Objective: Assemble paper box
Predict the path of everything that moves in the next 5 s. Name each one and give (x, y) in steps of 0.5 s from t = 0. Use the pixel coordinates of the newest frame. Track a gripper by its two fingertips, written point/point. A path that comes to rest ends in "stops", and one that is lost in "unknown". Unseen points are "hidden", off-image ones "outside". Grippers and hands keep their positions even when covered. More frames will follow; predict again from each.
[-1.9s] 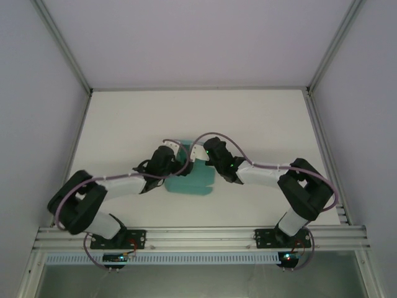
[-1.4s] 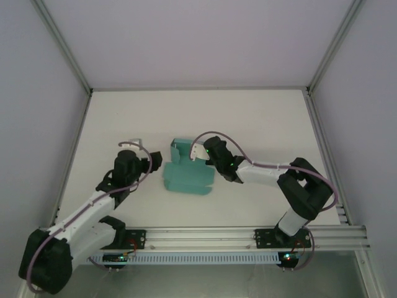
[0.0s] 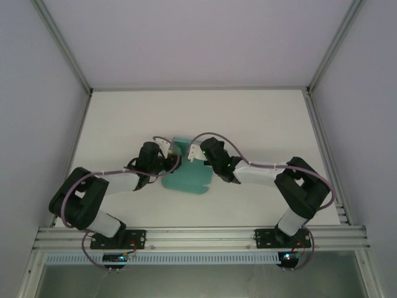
robot's left gripper: (174, 153)/(181, 154) (143, 154)/(162, 153) (160, 150)/(168, 152) (166, 149)/(173, 151) (173, 151)/(178, 153) (174, 153)/(179, 157) (175, 152)/(181, 155) (175, 150)/(181, 152) (183, 144)/(183, 144) (182, 143)/(183, 143) (180, 141)/(181, 142)
robot's right gripper: (207, 142)/(207, 141) (206, 143)/(206, 142) (205, 142)/(205, 142) (207, 142)/(207, 142) (208, 142)/(208, 142) (208, 144)/(208, 143) (211, 148)/(211, 147) (210, 147)/(210, 147) (214, 147)/(214, 147) (213, 147)/(213, 147) (214, 152)/(224, 136)

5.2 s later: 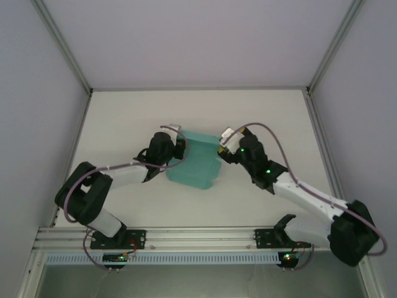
teal paper box: (195, 159) (194, 160) (193, 160) (192, 161) (189, 164) (186, 168) (183, 166) (181, 166) (181, 162) stops
robot's left gripper: (182, 138)/(183, 138) (182, 143)/(183, 143) (182, 136)/(183, 136) (171, 147)/(172, 147) (169, 147)/(170, 147) (166, 150)/(168, 150) (165, 146)/(167, 146) (168, 145)/(169, 145) (171, 137)/(172, 137) (167, 140)/(168, 140) (155, 144)/(156, 144)
robot's right gripper: (221, 145)/(237, 130) (221, 152)/(221, 152) (219, 151)/(219, 151) (216, 152)/(235, 140) (216, 137)/(237, 129) (208, 144)/(227, 136) (210, 152)/(224, 141) (204, 148)/(204, 148) (203, 147)/(204, 146) (204, 148)/(206, 146) (210, 144)/(228, 132)

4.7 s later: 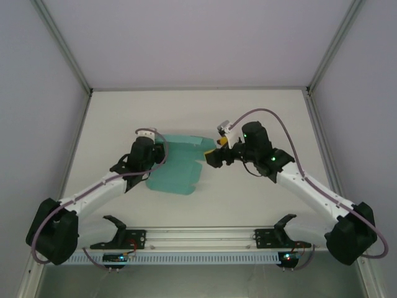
teal paper box: (178, 163) (178, 163) (179, 163) (181, 165) (184, 166) (187, 167) (189, 167) (188, 168) (186, 169) (186, 168) (194, 168)
robot's left gripper: (158, 143)/(159, 143) (156, 145)/(157, 145) (158, 148)/(159, 148) (162, 147)/(163, 147) (165, 148)/(166, 148) (169, 152)/(171, 152) (173, 151)/(174, 151) (170, 149)/(172, 149) (171, 150)/(172, 150) (172, 151)/(173, 151) (176, 155)/(177, 155)
robot's right gripper: (204, 153)/(216, 140) (206, 139)/(225, 129) (191, 148)/(209, 138) (198, 142)/(219, 135) (222, 161)/(243, 158) (208, 154)/(228, 150) (207, 155)/(227, 150) (245, 147)/(267, 146) (224, 154)/(234, 150) (202, 163)/(207, 157) (206, 153)/(212, 150)

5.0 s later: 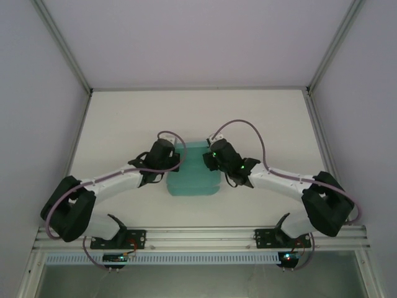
teal paper box: (194, 168) (198, 168) (203, 168) (203, 167) (204, 166) (202, 169) (196, 179) (189, 189) (180, 188) (184, 181) (184, 178)
robot's left gripper: (176, 155)/(177, 155) (181, 155)/(182, 156) (181, 157)/(182, 157) (181, 157)/(182, 157) (180, 152)/(181, 152) (182, 153)/(184, 153) (185, 151)/(186, 151) (192, 161)/(192, 162) (184, 171)/(184, 173) (187, 167)/(187, 169) (190, 152)/(192, 172)
robot's right gripper: (205, 153)/(212, 150) (215, 148)/(216, 148) (215, 150)/(220, 149) (213, 149)/(217, 149) (218, 145)/(219, 145) (217, 146)/(220, 146) (207, 148)/(227, 142) (239, 158)/(260, 158) (244, 162)/(265, 165) (248, 165)/(268, 169) (244, 167)/(263, 169)

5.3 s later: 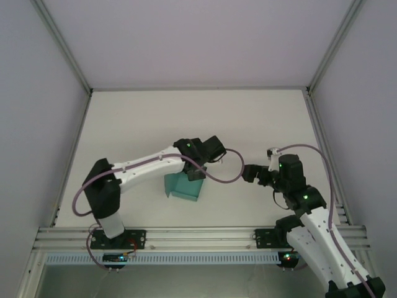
teal paper box: (184, 175) (184, 175) (184, 176) (182, 174) (179, 169) (189, 160) (192, 156) (191, 157) (188, 154) (188, 150) (205, 146)
robot's left gripper: (192, 144)/(196, 167) (140, 127)/(166, 134) (126, 172)/(148, 166) (131, 172)/(152, 166) (132, 172)/(152, 166) (124, 167)/(146, 160) (129, 166)/(151, 159) (132, 167)/(153, 160) (158, 152)/(174, 151) (165, 151)/(179, 151) (148, 153)/(167, 150)
robot's right gripper: (243, 166)/(262, 167) (210, 161)/(223, 153) (194, 160)/(198, 153) (194, 166)/(197, 163) (195, 165)/(196, 164) (208, 164)/(209, 163) (210, 165)/(212, 164) (209, 160)/(210, 159) (196, 148)/(196, 148) (193, 147)/(194, 147) (218, 148)/(219, 148)

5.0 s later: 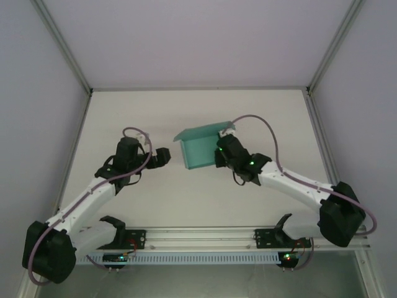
teal paper box: (205, 146) (210, 169) (210, 166) (209, 164) (209, 152) (209, 142) (210, 148) (194, 150) (194, 145) (214, 148) (213, 163)
robot's left gripper: (147, 154)/(166, 150) (131, 162)/(152, 156) (131, 162)/(152, 157) (131, 162)/(152, 157) (134, 163)/(154, 158) (162, 152)/(182, 149) (149, 147)/(168, 141) (172, 149)/(189, 146) (167, 152)/(186, 150) (152, 154)/(172, 151) (142, 159)/(163, 155)
robot's right gripper: (218, 149)/(219, 149) (226, 178)/(226, 177) (220, 174)/(228, 171) (221, 174)/(228, 171) (226, 167)/(227, 166) (225, 146)/(226, 146) (217, 149)/(217, 149) (196, 151)/(196, 151) (199, 148)/(200, 148) (229, 157)/(230, 157) (225, 179)/(232, 177)

